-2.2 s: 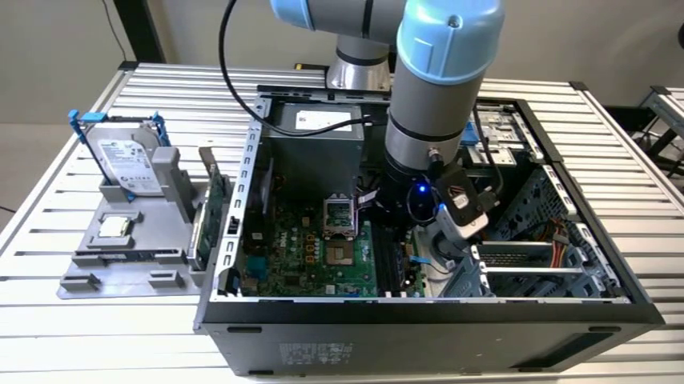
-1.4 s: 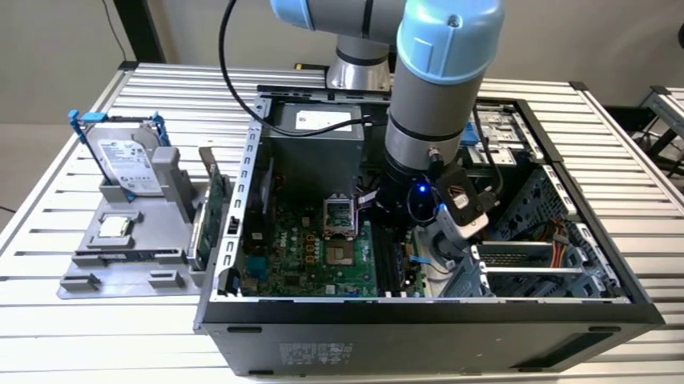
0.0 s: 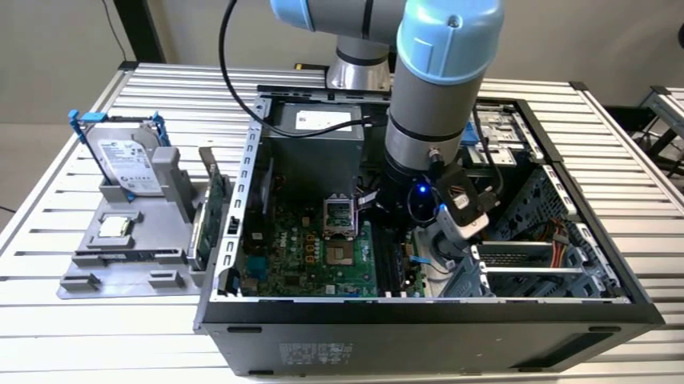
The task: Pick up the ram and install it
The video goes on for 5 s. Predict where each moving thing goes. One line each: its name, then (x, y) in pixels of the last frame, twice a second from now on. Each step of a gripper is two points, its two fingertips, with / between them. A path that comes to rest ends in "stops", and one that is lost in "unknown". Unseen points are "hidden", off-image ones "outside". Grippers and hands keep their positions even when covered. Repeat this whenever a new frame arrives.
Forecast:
gripper: (399, 238)/(399, 238) (398, 239)/(398, 239) (398, 241)/(398, 241) (398, 241)/(398, 241) (428, 234)/(370, 238) (428, 234)/(370, 238) (431, 226)/(372, 230) (435, 219)/(374, 223) (430, 220)/(379, 223) (403, 226)/(403, 226) (403, 226)/(403, 226)

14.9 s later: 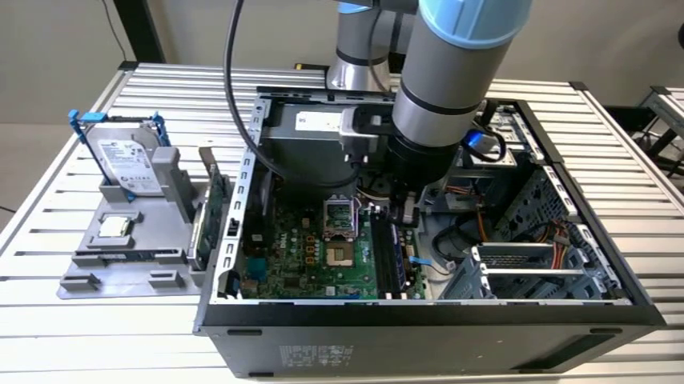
gripper: (394, 219)/(394, 219) (394, 219)/(394, 219) (394, 219)/(394, 219) (396, 221)/(396, 221) (402, 224)/(402, 224) (402, 230)/(402, 230) (402, 233)/(402, 233) (401, 236)/(401, 236) (400, 240)/(400, 240) (402, 233)/(402, 233) (406, 225)/(406, 225)

